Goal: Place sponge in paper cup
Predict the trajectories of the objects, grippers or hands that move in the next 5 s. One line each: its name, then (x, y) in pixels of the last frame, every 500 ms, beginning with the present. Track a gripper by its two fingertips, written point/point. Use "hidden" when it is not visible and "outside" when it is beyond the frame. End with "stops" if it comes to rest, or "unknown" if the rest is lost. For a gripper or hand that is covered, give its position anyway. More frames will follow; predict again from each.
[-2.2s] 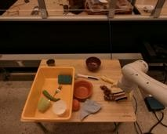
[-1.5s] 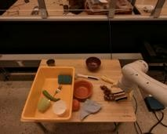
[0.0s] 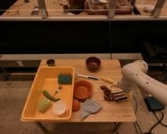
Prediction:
robot's right gripper: (127, 98)/(112, 87) (116, 89)/(101, 79) (108, 85)/(92, 76) (106, 83)/(91, 73) (91, 71)/(78, 60) (74, 64)/(62, 51) (70, 70)/(57, 58) (64, 77)/(52, 66) (68, 80)/(57, 70) (68, 81)/(57, 72) (68, 82)/(58, 73)

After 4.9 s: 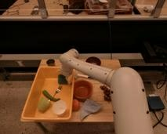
green and blue sponge: (65, 80) (65, 80) (65, 80) (65, 80) (66, 78) (64, 74) (64, 78) (69, 81) (73, 81) (61, 93) (51, 110)
robot's right gripper: (68, 82)/(58, 73) (68, 83)/(57, 74) (67, 83)/(58, 76) (66, 82)/(59, 77) (66, 80)/(59, 75) (65, 75)/(56, 70) (67, 81)/(56, 78) (70, 81)/(65, 80) (70, 81)/(66, 80) (60, 89)/(56, 89) (50, 106)/(45, 107)

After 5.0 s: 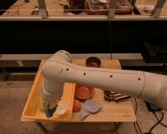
green and blue sponge: (51, 110) (50, 110) (54, 108) (57, 107) (56, 107) (55, 107) (57, 107) (61, 106) (60, 108) stops
robot's right gripper: (50, 106)/(45, 107) (50, 106)/(45, 107) (56, 104)/(51, 105) (60, 103)/(56, 103) (58, 103)/(54, 103) (57, 103)/(53, 103) (59, 103)/(55, 103) (65, 102)/(61, 102) (63, 104)/(59, 104) (62, 105)/(57, 105) (69, 105)/(54, 104)

